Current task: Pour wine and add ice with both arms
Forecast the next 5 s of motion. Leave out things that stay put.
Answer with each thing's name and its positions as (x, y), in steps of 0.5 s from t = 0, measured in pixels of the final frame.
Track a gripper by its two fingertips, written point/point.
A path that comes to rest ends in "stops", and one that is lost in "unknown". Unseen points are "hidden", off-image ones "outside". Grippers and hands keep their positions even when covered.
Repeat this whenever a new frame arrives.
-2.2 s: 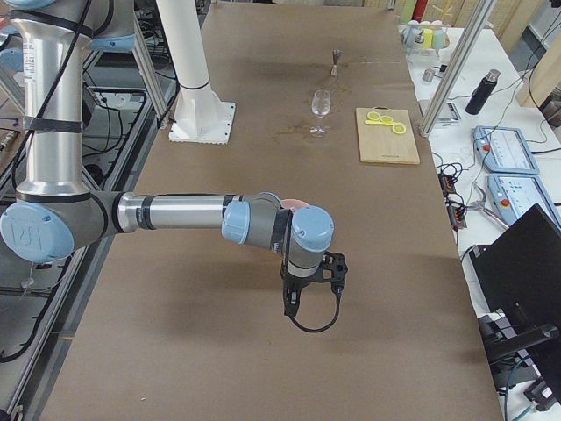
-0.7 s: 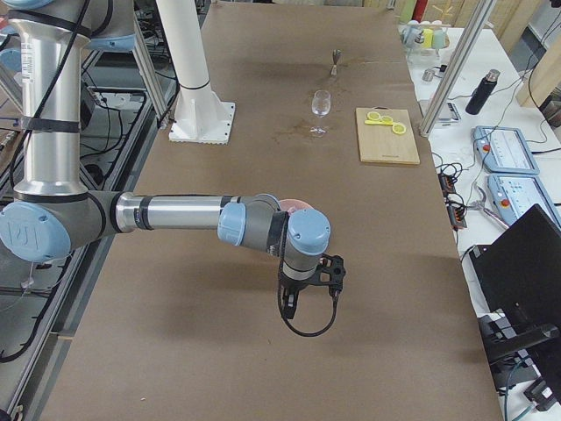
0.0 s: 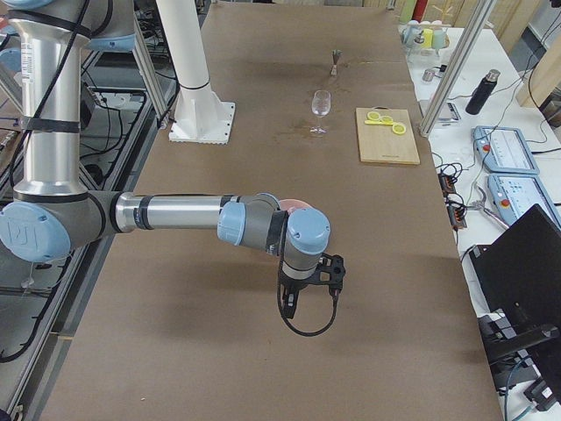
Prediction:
robot's left gripper: outside outside outside outside outside (327, 10)/(326, 18) (322, 29)/(323, 36) (317, 42)/(319, 50) (316, 53)/(319, 62) (319, 61)/(323, 71) (321, 61)/(325, 71)

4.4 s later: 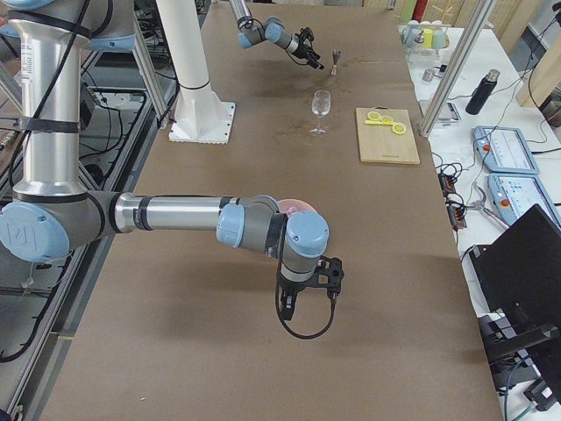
steel jigger: (336, 62) (336, 62) (336, 62) (336, 62) (336, 62) (336, 62) (336, 62) (336, 61) (336, 60) (337, 55) (340, 45)
robot's left gripper: (319, 60)/(322, 70) (321, 62)/(324, 72) (324, 58)/(328, 68) (331, 59)/(336, 69) (334, 58)/(340, 68) (335, 59)/(340, 68) (335, 60)/(341, 69) (335, 61)/(341, 69) (338, 63)/(341, 67) (342, 58)/(344, 60) (346, 45)/(347, 47)

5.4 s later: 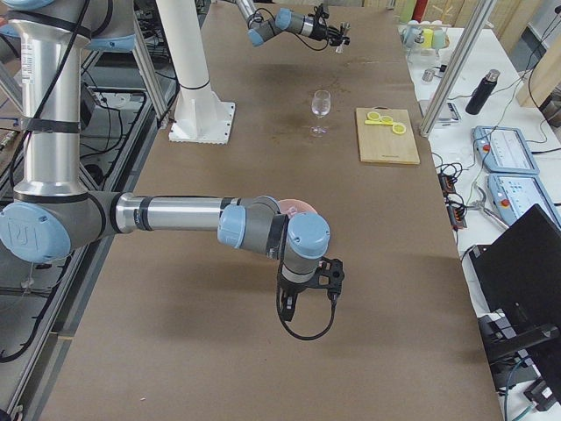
steel jigger: (343, 37) (337, 48) (330, 59) (320, 67) (310, 75) stops
robot's left gripper: (348, 43)/(348, 45) (342, 59)/(341, 61) (331, 71)/(330, 73) (318, 82)/(317, 84) (313, 86)/(311, 88) (312, 87)/(310, 89) (313, 86)/(311, 88) stops

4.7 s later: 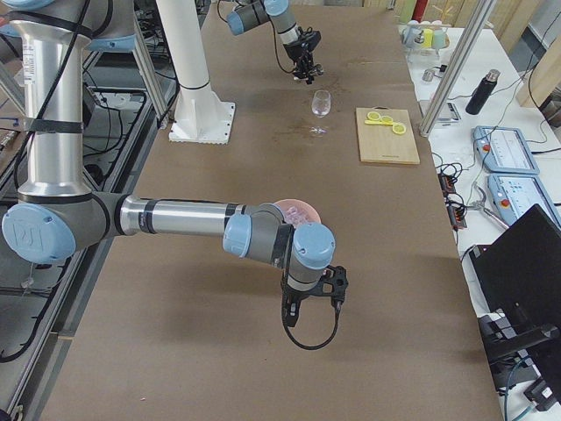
steel jigger: (309, 74) (310, 72) (311, 71) (312, 68) (313, 65) (314, 63) (315, 62) (314, 61) (313, 59) (315, 55) (322, 48)
robot's left gripper: (312, 83)/(310, 85) (311, 81)/(309, 84) (312, 79)/(310, 82) (312, 76)/(310, 80) (311, 70)/(309, 73) (312, 68)/(309, 71) (311, 65)/(309, 69) (311, 64)/(308, 68) (311, 63)/(309, 67) (311, 62)/(309, 66) (322, 56)/(321, 59)

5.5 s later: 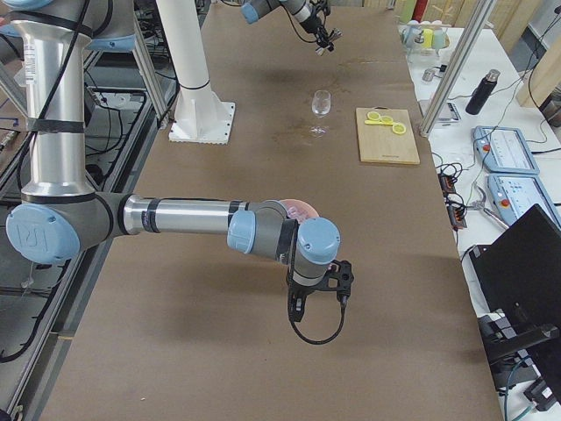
steel jigger: (329, 41) (325, 49) (321, 57) (317, 64) (312, 68) (308, 73) (307, 75) (306, 77) stops
robot's left gripper: (331, 50)/(332, 52) (329, 57)/(330, 59) (324, 66)/(325, 68) (321, 70)/(322, 72) (315, 74)/(316, 76) (313, 77)/(313, 79) (311, 78)/(312, 80) (311, 79)/(312, 81) (311, 77)/(312, 81) (308, 74)/(312, 82) (306, 66)/(310, 75)

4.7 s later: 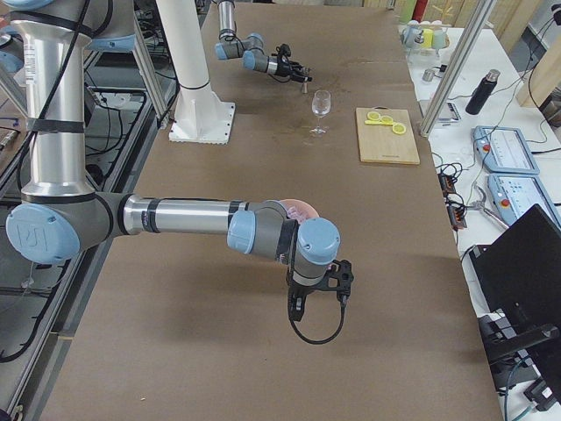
robot's left gripper: (308, 72)/(311, 81) (306, 62)/(309, 71) (305, 52)/(307, 61) (309, 47)/(310, 56) (318, 40)/(319, 49) (325, 31)/(326, 40) (327, 27)/(329, 35) stops
robot's right gripper: (298, 280)/(294, 313) (299, 280)/(295, 312) (306, 269)/(304, 301) (323, 244)/(324, 275) (313, 214)/(318, 242) (299, 203)/(306, 228) (293, 206)/(301, 228) (289, 209)/(298, 229) (288, 214)/(297, 231) (288, 217)/(296, 233) (288, 220)/(295, 233)

